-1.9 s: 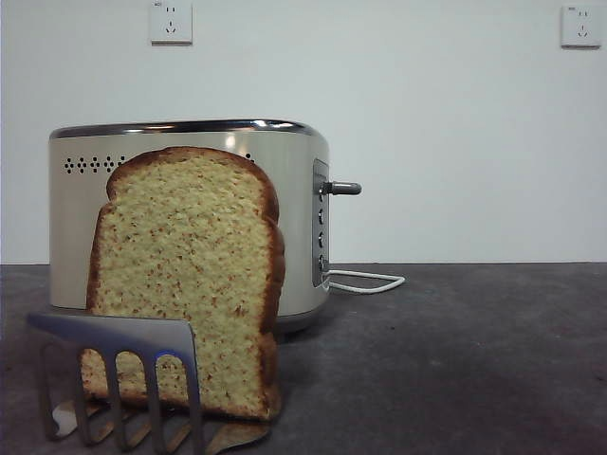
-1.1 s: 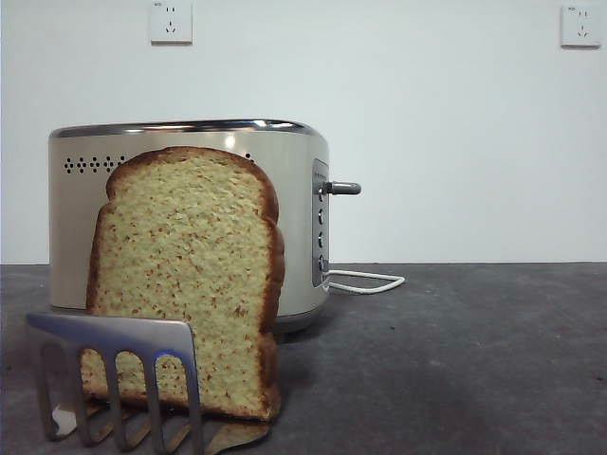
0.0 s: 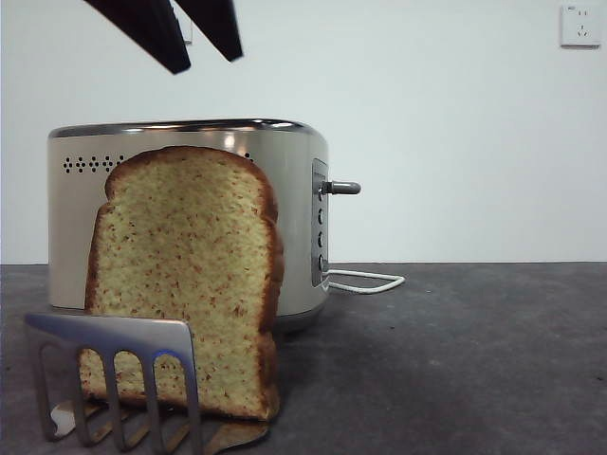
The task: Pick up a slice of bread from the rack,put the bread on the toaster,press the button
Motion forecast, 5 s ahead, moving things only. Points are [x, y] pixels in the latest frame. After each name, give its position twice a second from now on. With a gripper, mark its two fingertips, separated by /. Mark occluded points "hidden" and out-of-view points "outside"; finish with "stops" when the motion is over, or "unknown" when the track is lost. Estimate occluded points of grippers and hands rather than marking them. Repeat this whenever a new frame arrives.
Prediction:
slice of bread: [184, 283] [184, 283] [184, 283] [184, 283] [187, 276] [170, 242] [86, 133] [88, 33] [125, 1] [155, 20] [173, 41]
left gripper: [181, 70]/[236, 58] [188, 140]/[255, 117] [162, 209]/[228, 181] [163, 205]/[209, 184] [173, 184]/[193, 173] [180, 172]/[192, 165] outside outside outside outside outside

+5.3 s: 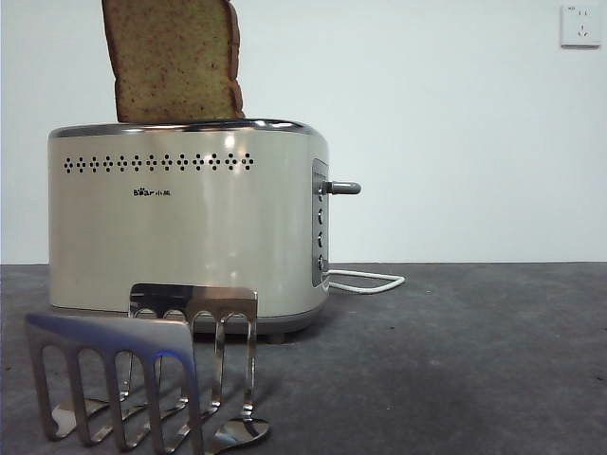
slice of bread: [175, 50] [173, 54] [171, 74] [181, 108] [183, 132] [169, 139] [169, 139] [169, 139] [169, 139] [169, 140] [170, 154]
grey toaster lever: [342, 189] [342, 189] [342, 189] [342, 189] [342, 189] [342, 189] [342, 189] [342, 189] [342, 189] [342, 189] [343, 202]
left gripper: outside outside [162, 24]/[168, 19] [176, 60]/[181, 55] [185, 82]/[197, 72] [178, 85]/[204, 65] outside outside outside outside outside
right gripper: outside outside outside outside outside outside outside outside [431, 62]/[433, 66] [354, 128]/[356, 132] [344, 189]/[346, 193]

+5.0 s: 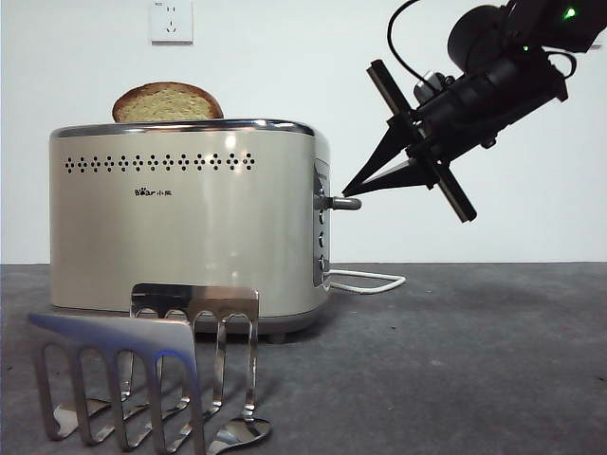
slice of bread: [170, 155] [170, 180] hidden hidden hidden [168, 158] [168, 141] stops
grey toaster lever: [343, 203] [343, 228] [343, 248] [343, 248] [343, 245] [342, 206] [342, 191] stops
right gripper: [343, 191]/[345, 195] [343, 217]/[346, 220] [346, 237]/[349, 241] [345, 238]/[348, 242] [346, 234]/[349, 238] [350, 191]/[352, 194] [412, 40]/[415, 45] outside outside outside outside

